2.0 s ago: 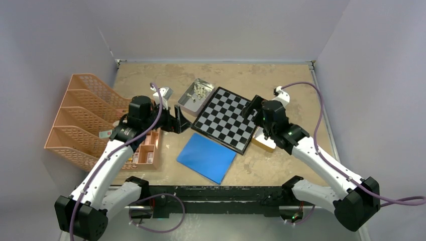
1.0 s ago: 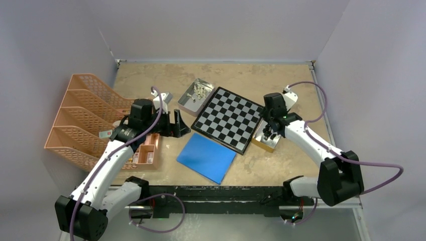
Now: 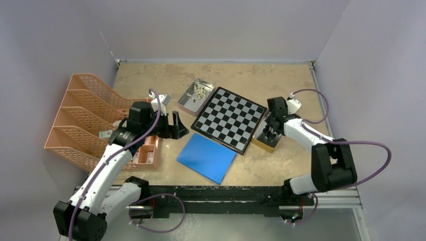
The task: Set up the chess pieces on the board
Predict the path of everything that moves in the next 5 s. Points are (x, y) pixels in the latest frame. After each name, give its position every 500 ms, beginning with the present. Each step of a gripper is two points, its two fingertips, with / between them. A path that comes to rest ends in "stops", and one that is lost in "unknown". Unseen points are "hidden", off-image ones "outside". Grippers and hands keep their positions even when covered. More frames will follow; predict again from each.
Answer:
robot's right gripper: (271, 120)/(275, 123) (270, 122)/(273, 125) (269, 122)/(272, 124) (270, 118)/(273, 120) (267, 120)/(270, 122) (266, 121)/(269, 123) (269, 116)/(270, 117) (250, 114)/(251, 114) (239, 129)/(240, 129) (238, 141)/(239, 141) (239, 144)/(240, 144)

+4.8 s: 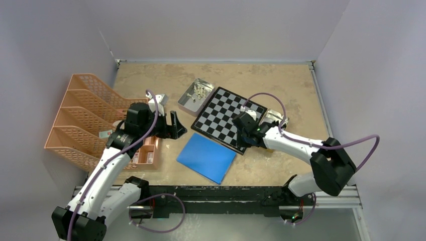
robot's right gripper: (239, 144)/(240, 144) (239, 142)/(241, 142) (239, 142)/(241, 142) (239, 142)/(241, 143) (238, 143)/(243, 143) (238, 130)/(243, 131) (261, 114)/(266, 116) (274, 119)/(277, 122) stops

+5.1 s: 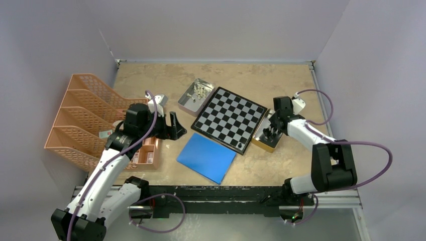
black chess piece: (272, 131) (272, 131) (272, 131) (272, 131) (272, 131) (272, 131) (272, 131) (272, 131) (273, 128) hidden (230, 136)
robot's right gripper: (274, 119)/(278, 122) (273, 121)/(277, 123) (273, 121)/(276, 124) (269, 123)/(273, 126) (272, 123)/(275, 126) (275, 120)/(278, 123) (273, 123)/(277, 126) (273, 125)/(277, 127) (276, 122)/(277, 123) (251, 112)/(252, 112) (230, 132)/(231, 132)

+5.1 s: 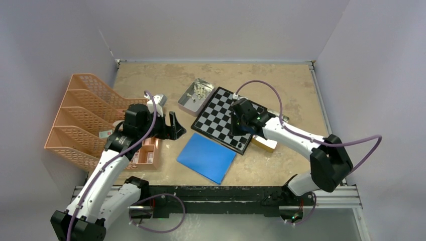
robot's right gripper: (231, 132)/(232, 132) (231, 137)/(232, 137) (228, 136)/(229, 136) (226, 136)/(228, 136) (226, 136)/(228, 136) (225, 136)/(230, 136) (227, 128)/(236, 128) (262, 114)/(268, 117) (274, 121)/(278, 123) stops

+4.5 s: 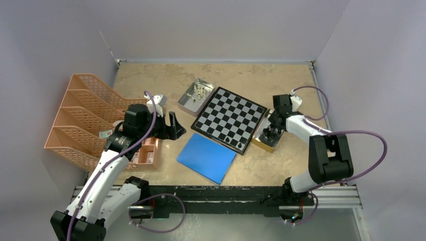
robot's right gripper: (273, 119)/(276, 121) (274, 121)/(275, 122) (274, 121)/(276, 122) (273, 121)/(275, 122) (274, 120)/(275, 120) (260, 111)/(261, 111) (250, 116)/(251, 116) (270, 117)/(271, 118) (267, 121)/(268, 121) stops

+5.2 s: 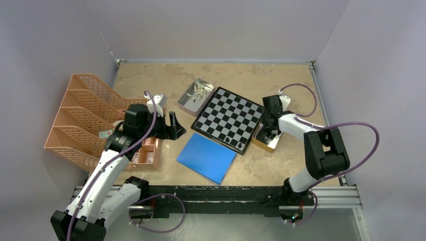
black chess piece: (266, 131) (266, 129) hidden hidden hidden hidden (236, 137) stops
robot's right gripper: (266, 122)/(269, 123) (267, 119)/(267, 120) (249, 113)/(250, 113) (239, 128)/(239, 128) (235, 135)/(236, 135) (236, 135)/(237, 135) (236, 135)/(238, 135) (236, 135)/(238, 136) (234, 129)/(238, 130) (256, 111)/(259, 112) (273, 113)/(276, 115)

